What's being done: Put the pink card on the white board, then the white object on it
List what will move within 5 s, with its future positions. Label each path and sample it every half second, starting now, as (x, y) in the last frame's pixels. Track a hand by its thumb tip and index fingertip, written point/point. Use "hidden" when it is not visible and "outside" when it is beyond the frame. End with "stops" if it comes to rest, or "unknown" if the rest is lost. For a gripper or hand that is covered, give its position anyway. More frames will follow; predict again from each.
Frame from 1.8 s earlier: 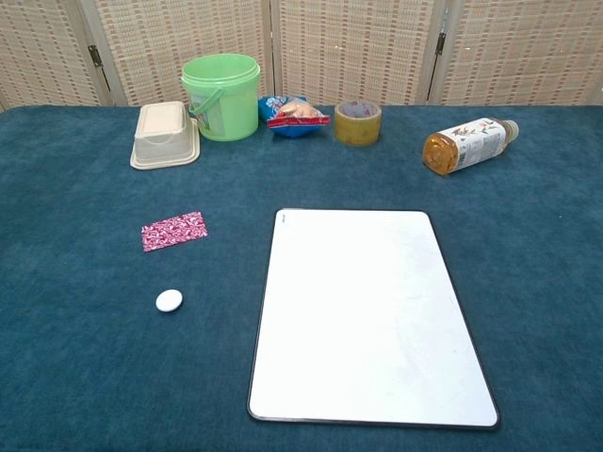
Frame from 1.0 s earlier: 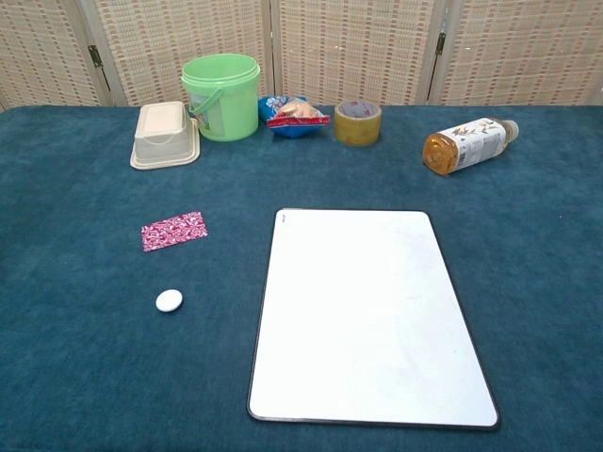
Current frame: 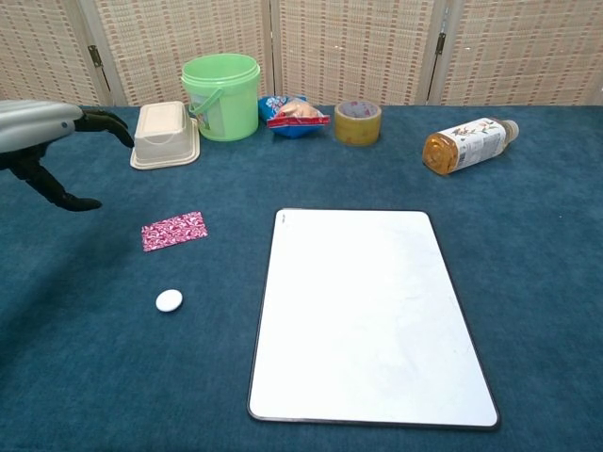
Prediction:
pink patterned card: (174, 231) (174, 231) (174, 231) (174, 231) (174, 231) (174, 231) (173, 228) (174, 231) (183, 228) (242, 225) (305, 237)
robot hand: (99, 203)/(131, 145) (134, 232)/(163, 180) (154, 241)/(177, 198) (165, 248)/(185, 207) (171, 250)/(187, 212) (172, 249)/(187, 215) (168, 245)/(182, 215) (168, 249)/(183, 217) (174, 244)/(191, 211) (229, 242)/(251, 205) (289, 254)/(318, 216)

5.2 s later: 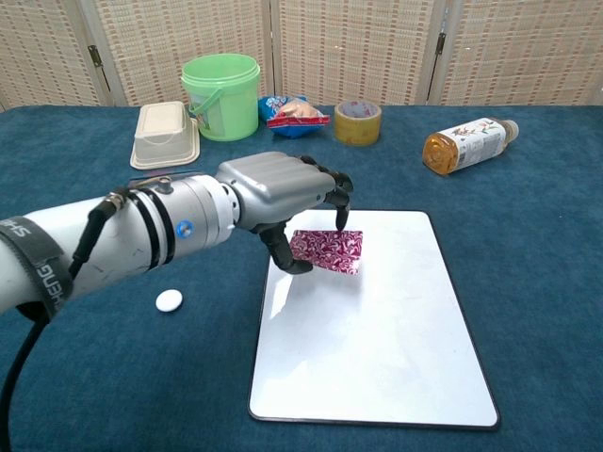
pink patterned card: (327, 250) (330, 273) stops
white round magnet: (169, 300) (169, 300) (169, 300) (169, 300) (169, 300) (169, 300) (169, 301) (170, 301) (200, 285) (270, 247) (321, 249)
robot hand: (310, 266)/(340, 229) (304, 263)/(344, 204) (220, 247)/(248, 211) (164, 282)/(191, 250) (145, 310)/(171, 278) (154, 314)/(176, 284) (157, 314)/(176, 288) (159, 312)/(177, 290) (190, 295)/(207, 275) (259, 257)/(275, 236) (312, 260)/(325, 239)

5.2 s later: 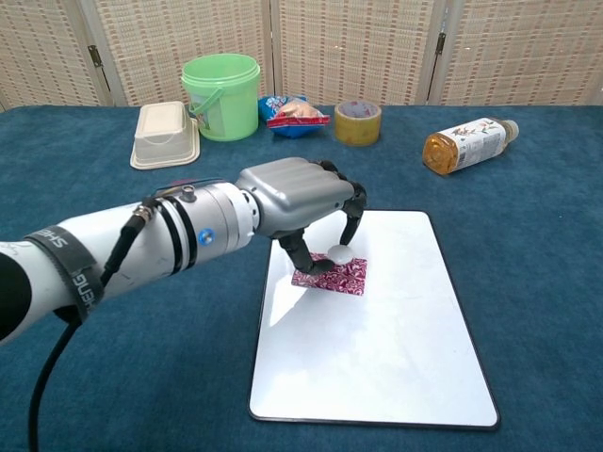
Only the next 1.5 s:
white round magnet: (340, 254) (336, 274) stops
robot hand: (332, 265)/(343, 244) (323, 269)/(360, 220) (246, 192)/(273, 125) (48, 137)/(64, 66)

